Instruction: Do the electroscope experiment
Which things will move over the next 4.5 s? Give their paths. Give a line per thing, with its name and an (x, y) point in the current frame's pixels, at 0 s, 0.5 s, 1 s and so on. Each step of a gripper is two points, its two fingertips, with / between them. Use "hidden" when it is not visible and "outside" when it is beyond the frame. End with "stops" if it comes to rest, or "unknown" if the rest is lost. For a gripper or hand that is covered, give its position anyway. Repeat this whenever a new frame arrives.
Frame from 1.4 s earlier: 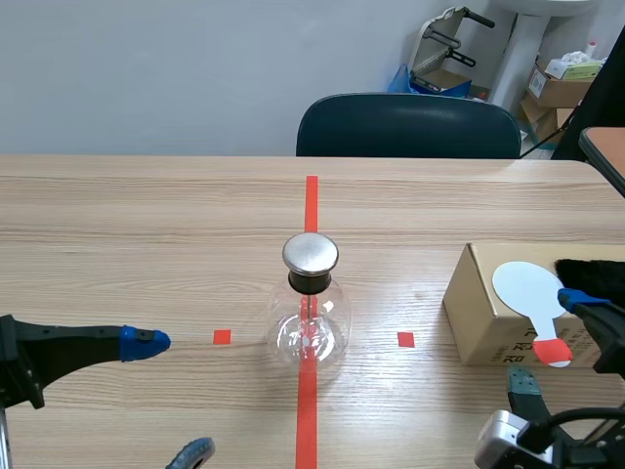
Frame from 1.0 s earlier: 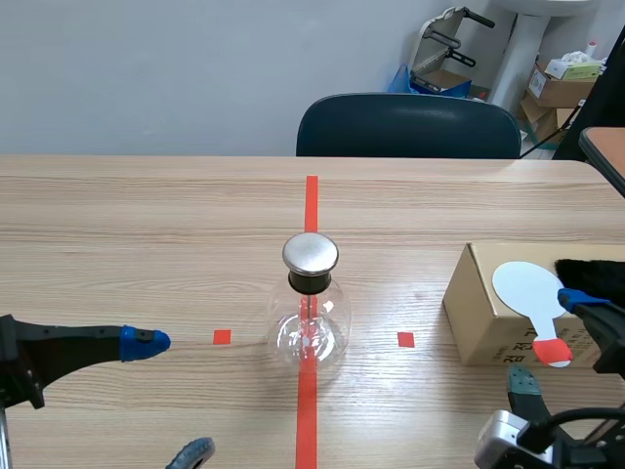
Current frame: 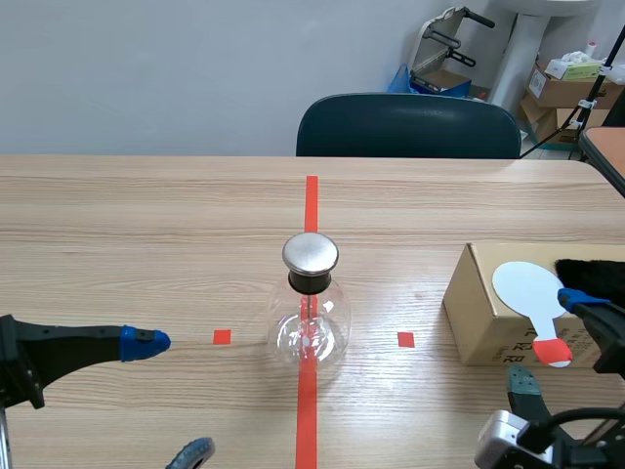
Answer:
robot's left gripper: (167, 350)/(204, 432) (167, 350)/(204, 432) (105, 251)/(156, 299) (53, 198)/(118, 233) outside/(61, 202) outside/(62, 205) outside/(62, 205) outside/(62, 205) outside/(62, 209) outside/(62, 214)
robot's right gripper: (516, 374)/(565, 306) (516, 374)/(565, 306) outside (551, 299)/outside (459, 210)/(550, 149) (418, 242)/(505, 199) (418, 242)/(506, 198) (418, 225)/(508, 182) (418, 228)/(507, 184) (418, 232)/(507, 189)

